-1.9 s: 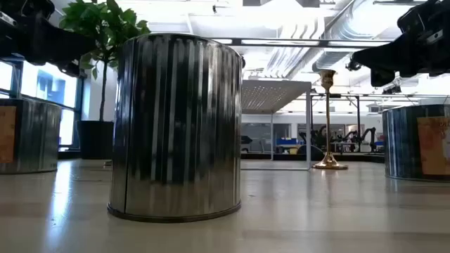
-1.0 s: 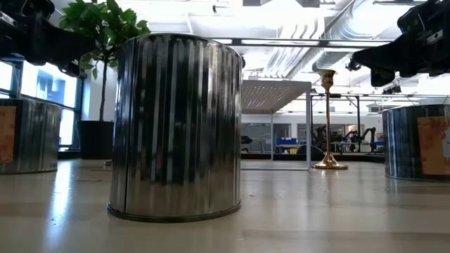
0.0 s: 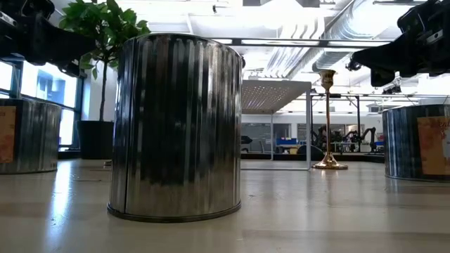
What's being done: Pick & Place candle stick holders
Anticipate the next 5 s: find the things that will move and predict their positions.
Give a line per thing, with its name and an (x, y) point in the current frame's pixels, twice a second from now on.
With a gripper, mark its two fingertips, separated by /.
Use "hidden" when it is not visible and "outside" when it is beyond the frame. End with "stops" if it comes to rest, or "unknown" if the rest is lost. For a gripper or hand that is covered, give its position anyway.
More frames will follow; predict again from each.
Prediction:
robot's right gripper: (353, 56)/(353, 56) (353, 55)/(353, 55) (353, 56)/(353, 56) (353, 54)/(353, 54) (353, 58)/(351, 60) (349, 65)/(342, 78) (340, 86)/(339, 95) (335, 82)/(336, 92) (328, 85)/(331, 94) (321, 83)/(324, 92) (318, 81)/(320, 89)

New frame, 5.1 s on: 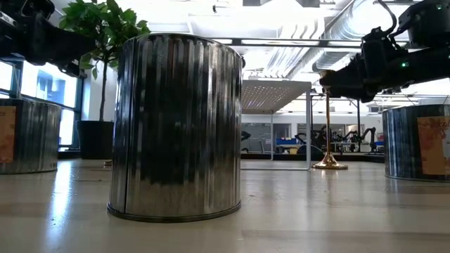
brass candlestick holder: (328, 120) (328, 119) (325, 112) (327, 99) (327, 78) (298, 49) (277, 48) (269, 62) (266, 66) (263, 70) (262, 72)
robot's right gripper: (318, 81)/(320, 88) (319, 83)/(319, 85) (318, 72)/(318, 74) (310, 61)/(310, 63) (319, 40)/(321, 41) (299, 1)/(301, 3) (271, 19)/(273, 22) (258, 42)/(261, 44) (259, 44)/(261, 47) (256, 50)/(258, 53) (253, 49)/(259, 55)

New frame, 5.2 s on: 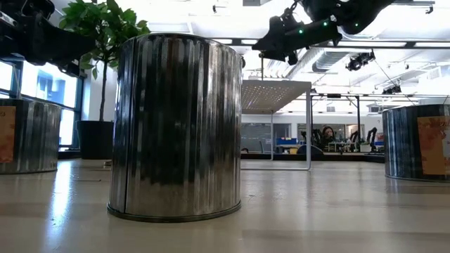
robot's left gripper: (95, 29)/(95, 29) (95, 29)/(95, 29) (95, 29)/(95, 29) (95, 29)/(95, 29) (96, 28)/(96, 28) (99, 32)/(99, 31) (110, 42)/(106, 30) (108, 9)/outside (109, 16)/outside (107, 32)/(108, 17) (107, 34)/(108, 21)
robot's right gripper: (253, 48)/(259, 55) (270, 44)/(276, 51) (310, 41)/(314, 49) (335, 60)/(336, 73) (329, 53)/(328, 70) (323, 34)/(319, 50) (325, 37)/(320, 54) (325, 28)/(318, 47) (331, 23)/(322, 44) stops

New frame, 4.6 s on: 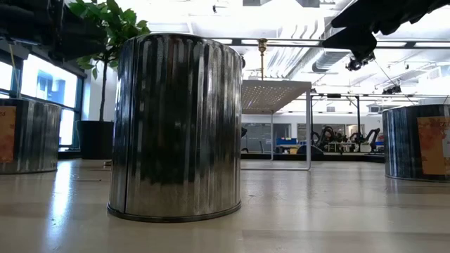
robot's left gripper: (107, 32)/(108, 17) (107, 33)/(108, 21) (109, 30)/(94, 6) (97, 32)/(65, 2) (70, 51)/(38, 16) (41, 77)/(1, 47) (39, 66)/(2, 41) (41, 64)/(2, 34) (59, 70)/(33, 54) (61, 70)/(35, 57) (68, 69)/(47, 63)
robot's right gripper: (329, 25)/(321, 44) (328, 25)/(321, 44) (327, 26)/(320, 45) (327, 27)/(320, 45) (322, 39)/(316, 55) stops

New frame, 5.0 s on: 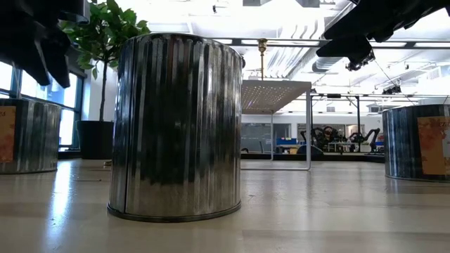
ribbed metal tin with orange label: (20, 136) (20, 136) (20, 136) (20, 136) (20, 136) (21, 136) (23, 136) (26, 137) stops
robot's left gripper: (68, 69)/(47, 63) (59, 80)/(34, 77) (62, 80)/(39, 79) (62, 85)/(40, 86) (64, 84)/(44, 87) (65, 88)/(43, 95) (59, 90)/(46, 94) (49, 104)/(38, 106) (57, 94)/(49, 96) (54, 94)/(49, 95) (52, 95)/(50, 95)

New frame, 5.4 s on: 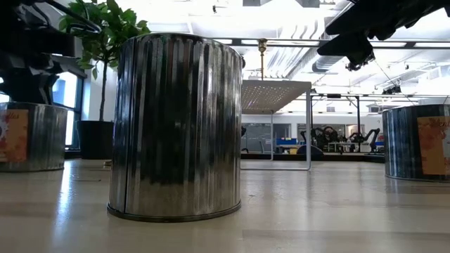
ribbed metal tin with orange label: (28, 137) (49, 127) (86, 49) (99, 28) (104, 24) (118, 15) (138, 0) (186, 0) (199, 3) (201, 1) (202, 0)
robot's left gripper: (48, 105)/(47, 106) (68, 84)/(68, 84) (102, 20)/(102, 20) outside outside outside outside outside outside outside outside
robot's right gripper: (324, 31)/(316, 51) (323, 23)/(314, 44) outside/(302, 17) (295, 12)/(291, 27) (303, 0)/(292, 20) outside/(288, 16) outside/(275, 20) outside/(250, 8) outside/(216, 9) outside/(205, 17) outside/(201, 9)

